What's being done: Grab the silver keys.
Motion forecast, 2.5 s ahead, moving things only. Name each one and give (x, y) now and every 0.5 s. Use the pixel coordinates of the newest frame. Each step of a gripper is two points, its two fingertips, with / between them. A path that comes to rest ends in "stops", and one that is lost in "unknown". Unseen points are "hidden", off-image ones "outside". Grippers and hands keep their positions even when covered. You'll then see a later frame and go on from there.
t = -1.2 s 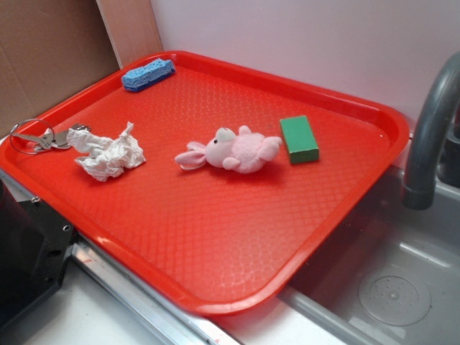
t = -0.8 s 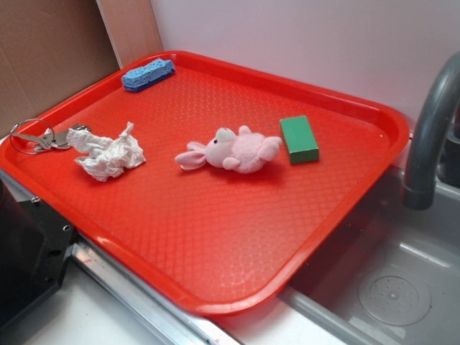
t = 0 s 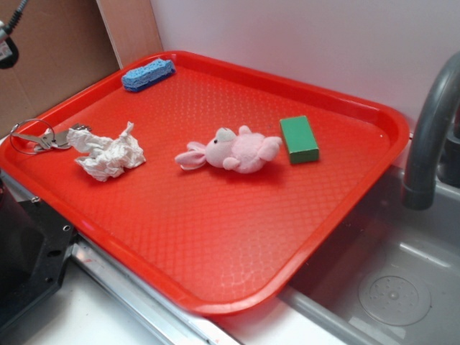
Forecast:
silver keys on a ring: (50, 138) (50, 138) (50, 138) (50, 138) (74, 95) (104, 42)
robot's right gripper: outside/(18, 57) (1, 83)/(24, 102) (29, 117)/(51, 134) (40, 130)/(52, 140) (39, 99)/(46, 103) outside

